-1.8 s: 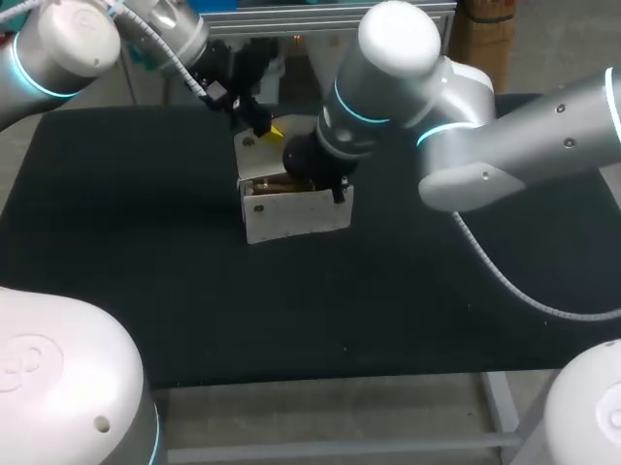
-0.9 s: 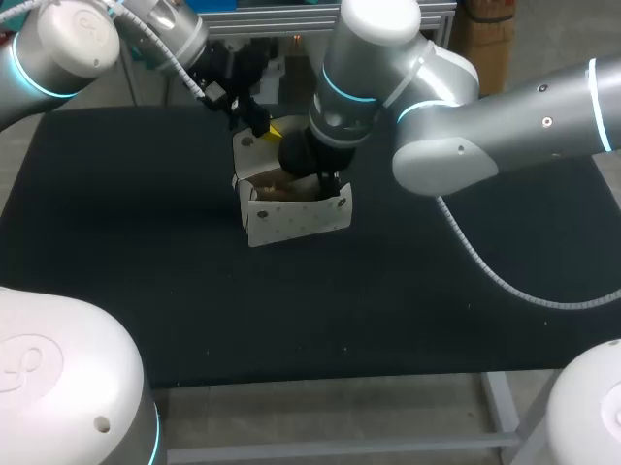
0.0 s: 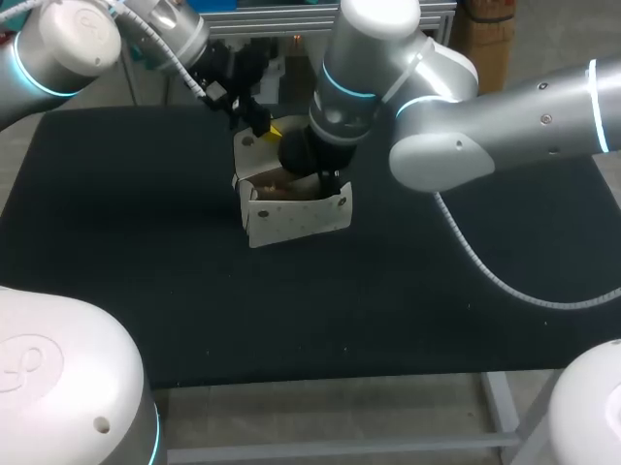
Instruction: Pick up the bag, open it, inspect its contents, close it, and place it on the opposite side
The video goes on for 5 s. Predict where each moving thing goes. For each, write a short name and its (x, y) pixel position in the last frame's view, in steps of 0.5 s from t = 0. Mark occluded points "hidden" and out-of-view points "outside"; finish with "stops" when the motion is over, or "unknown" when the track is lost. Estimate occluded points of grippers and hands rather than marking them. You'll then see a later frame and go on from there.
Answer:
white handbag: (293, 187) (293, 187) (295, 186) (297, 184) (295, 190) (294, 191) (294, 191) (295, 192) (297, 209) (296, 220) (298, 221)
robot's left gripper: (275, 131) (275, 131) (274, 130) (276, 129) (279, 133) (276, 133) (275, 136) (276, 138) (281, 163) (283, 176) (284, 179)
robot's right gripper: (314, 185) (314, 184) (313, 180) (319, 168) (319, 162) (323, 162) (339, 177) (343, 193) (339, 215) (331, 231) (341, 248)

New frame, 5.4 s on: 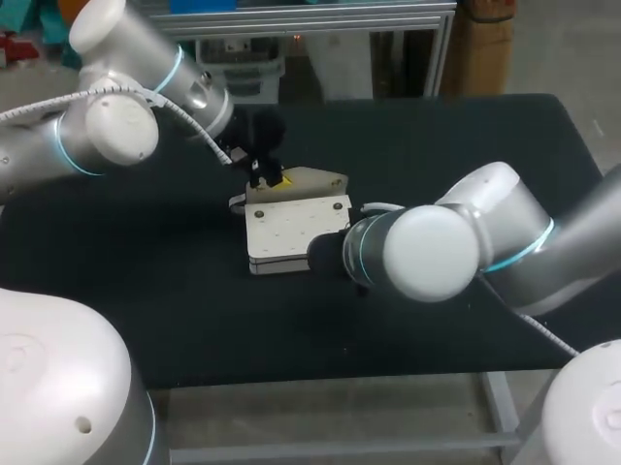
robot's left gripper: (284, 179) (288, 180) (285, 182) (285, 185) (283, 192) (286, 206) (283, 217) (279, 214) (273, 219) (272, 223) (265, 208)
robot's right gripper: (346, 248) (338, 242) (335, 238) (331, 237) stops

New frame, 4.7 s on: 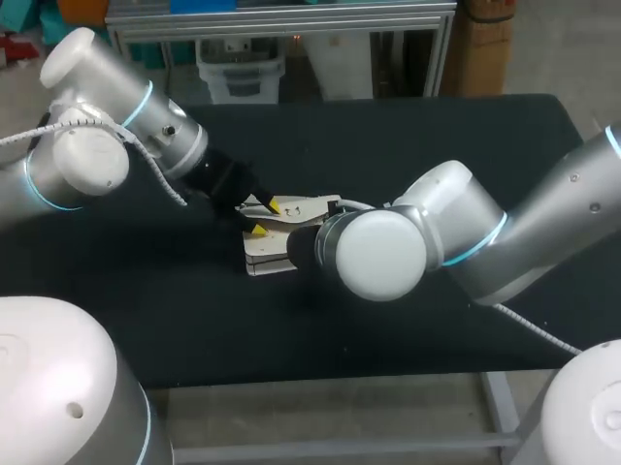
robot's left gripper: (268, 218) (264, 210) (254, 195) (248, 186) (249, 182) (240, 174) (241, 168) (236, 152) (221, 149) (225, 150) (225, 145)
robot's right gripper: (329, 238) (330, 238) (330, 237) (327, 235) (324, 232) (348, 198) (364, 185) (372, 169) (384, 173) (384, 169) (391, 164)

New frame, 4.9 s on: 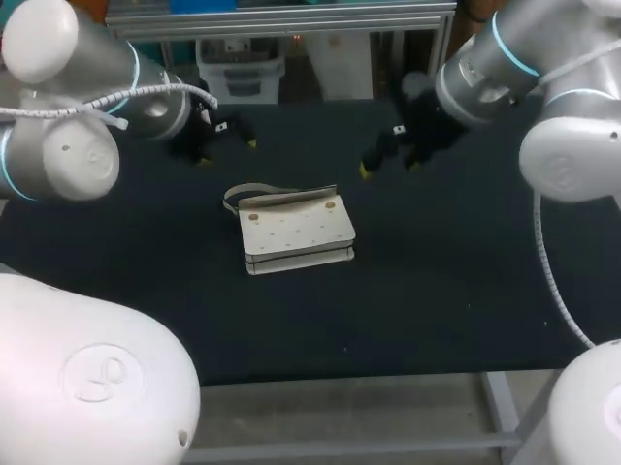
robot's left gripper: (228, 146) (218, 153) (226, 160) (226, 168) (225, 177) (231, 187) (236, 195) (238, 201) (235, 204) (243, 208) (248, 206)
robot's right gripper: (390, 167) (391, 163) (392, 171) (397, 171) (399, 173) (390, 179) (374, 187) (360, 192) (357, 194) stops

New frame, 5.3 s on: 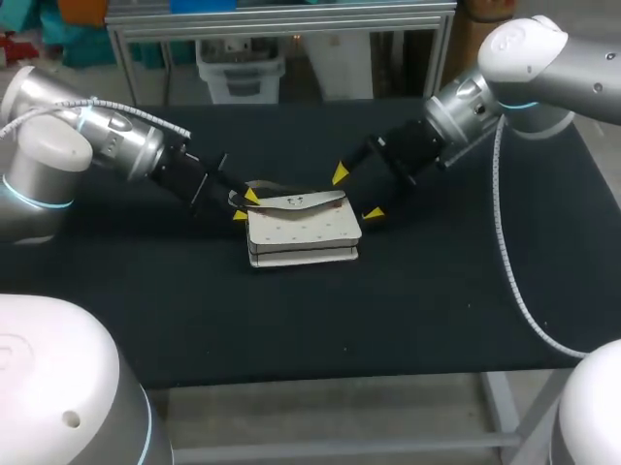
robot's right gripper: (355, 198) (353, 200) (353, 200) (352, 199) (346, 206) (346, 210) (346, 210) (341, 209) (342, 208) (345, 202) (345, 203)

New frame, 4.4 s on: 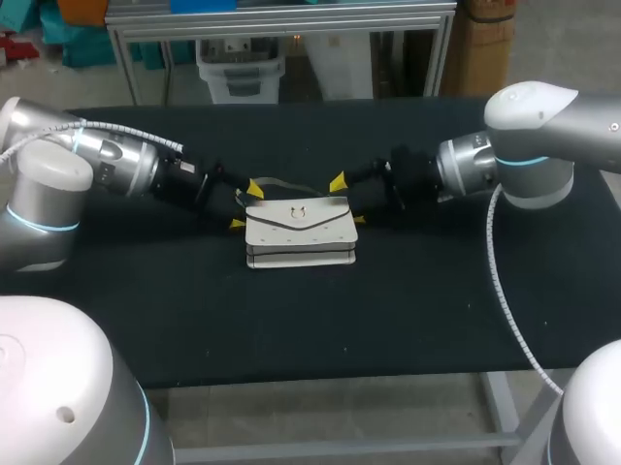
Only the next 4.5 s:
robot's left gripper: (250, 207) (249, 210) (253, 210) (252, 207) (253, 209) (254, 207) (248, 211) (247, 215) (240, 213) (236, 206)
robot's right gripper: (345, 204) (345, 203) (343, 205) (342, 204) (343, 209) (346, 205) (345, 205) (346, 206) (352, 204) (371, 190)

